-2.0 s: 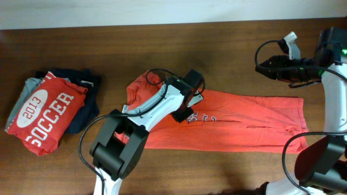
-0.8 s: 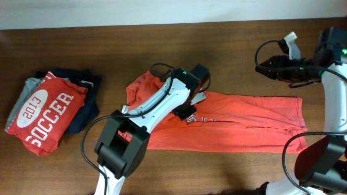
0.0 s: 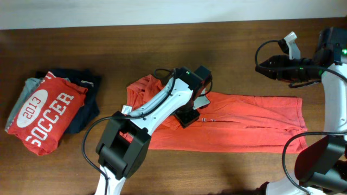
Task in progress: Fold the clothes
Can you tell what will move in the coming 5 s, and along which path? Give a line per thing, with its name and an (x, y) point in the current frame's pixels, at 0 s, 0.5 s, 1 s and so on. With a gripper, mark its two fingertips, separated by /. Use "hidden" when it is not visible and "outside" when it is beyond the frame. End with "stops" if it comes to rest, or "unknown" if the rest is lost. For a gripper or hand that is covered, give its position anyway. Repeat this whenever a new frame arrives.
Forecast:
orange-red t-shirt: (205, 120) (206, 120) (206, 120) (206, 120) (206, 120) (206, 120) (206, 120) (206, 120) (207, 118) (208, 115) (209, 113)
robot's left gripper: (177, 115)/(186, 126) (145, 90)/(161, 97) (153, 96)/(156, 97) (150, 102)/(150, 102) (150, 102)/(150, 102) (150, 102)/(150, 102) (150, 102)/(150, 102) (150, 101)/(150, 101) (150, 101)/(150, 101) (144, 101)/(144, 101) (128, 101)/(136, 100)
robot's right gripper: (256, 69)/(264, 71) (256, 69)/(265, 71) (264, 71)/(276, 76) (283, 73)/(297, 79) (306, 87)/(320, 98) (291, 96)/(302, 102) (292, 97)/(303, 103) (292, 102)/(296, 105) (296, 96)/(297, 96) (300, 90)/(300, 91) (297, 88)/(302, 93)

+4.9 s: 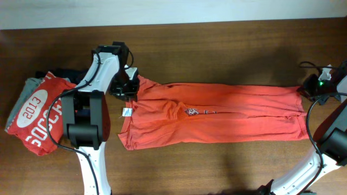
robot's left gripper: (130, 102)/(137, 101) (134, 97)/(141, 97) (136, 97)/(143, 98) (124, 70)/(140, 72) stops
robot's right gripper: (298, 89)/(301, 92) (300, 82)/(309, 92) (308, 85)/(326, 98) (295, 99)/(310, 110) (290, 102)/(302, 113) (289, 106)/(297, 114) (299, 105)/(311, 116) (292, 106)/(304, 113) (289, 104)/(299, 111) (286, 107)/(292, 116) (292, 113)/(294, 117)

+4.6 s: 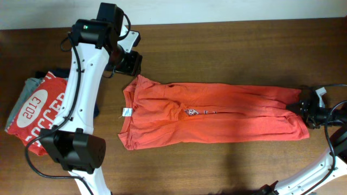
orange-red t-shirt: (209, 113) (215, 111) (221, 109) (227, 108) (197, 111) (189, 113) (188, 113) stops
robot's left gripper: (122, 69)/(139, 72) (122, 69)/(139, 72) (118, 67)/(133, 69) (81, 49)/(102, 51) (72, 50)/(93, 50) stops
robot's right gripper: (286, 108)/(291, 117) (297, 115)/(298, 117) (312, 102)/(312, 103) (297, 69)/(297, 69) (219, 72)/(219, 72) (184, 91)/(184, 91) (171, 99)/(171, 99) (151, 110)/(162, 105) (166, 94)/(177, 91) (185, 108)/(191, 107) (151, 78)/(156, 77)

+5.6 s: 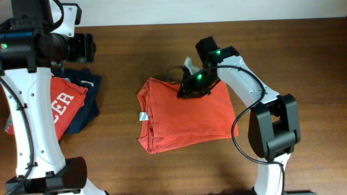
orange-red t-shirt: (185, 113) (185, 113) (185, 113) (185, 113) (185, 113) (185, 113) (211, 107) (242, 100) (232, 103) (227, 104) (226, 103)
robot's left gripper: (73, 49)/(95, 49) (90, 51)/(109, 51) (133, 62)/(146, 63) (152, 85)/(159, 86) (137, 95)/(144, 96) (134, 95)/(140, 96) (133, 77)/(140, 77) (116, 39)/(131, 41) (114, 38)/(129, 40) (113, 38)/(130, 40) (111, 38)/(132, 41)
robot's right gripper: (178, 98)/(182, 99) (161, 134)/(166, 132) (166, 117)/(176, 111) (223, 89)/(238, 92) (222, 102)/(234, 105) (218, 106)/(223, 108) (235, 102)/(236, 103) (261, 82)/(261, 82) (218, 92)/(218, 92) (202, 101)/(215, 100) (208, 80)/(220, 81)

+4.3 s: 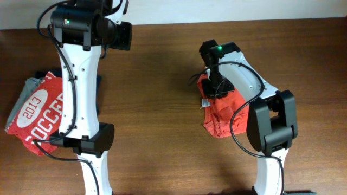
robot's left gripper: (114, 38)/(129, 40) (111, 38)/(132, 40) (111, 38)/(132, 41) (112, 38)/(134, 41) (157, 34)/(172, 40) (203, 79)/(208, 81) (189, 79)/(194, 82) (182, 76)/(187, 77) (208, 96)/(214, 98) (201, 118)/(205, 119) (191, 114)/(196, 116)
robot's right gripper: (214, 99)/(218, 98) (195, 96)/(207, 96) (229, 76)/(231, 76) (201, 80)/(201, 80) (240, 85)/(240, 85) (235, 108)/(236, 109) (241, 131)/(241, 131) (233, 96)/(233, 96) (231, 87)/(232, 87) (230, 77)/(230, 77) (239, 56)/(241, 59)

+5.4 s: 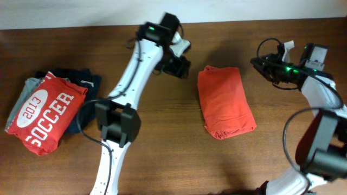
orange-red t-shirt: (225, 103) (225, 103) (231, 104) (237, 106) (240, 106) (241, 106) (241, 106) (243, 107) (245, 108) (245, 109) (216, 91)
robot's left gripper: (169, 69)/(186, 74) (157, 67)/(173, 70) (154, 68)/(171, 71) (154, 68)/(170, 71) (168, 65)/(189, 70) (190, 83)/(208, 88) (192, 86)/(210, 91) (212, 98)/(228, 104) (225, 102)/(234, 105) (236, 102)/(237, 103) (203, 90)/(204, 91)
robot's right gripper: (251, 62)/(254, 66) (234, 100)/(235, 101) (229, 123)/(230, 124) (264, 119)/(265, 119) (275, 97)/(275, 97) (254, 98)/(254, 98) (250, 112)/(250, 112) (250, 112)/(250, 112) (250, 112)/(250, 112) (250, 113)/(250, 113) (270, 99)/(271, 99)

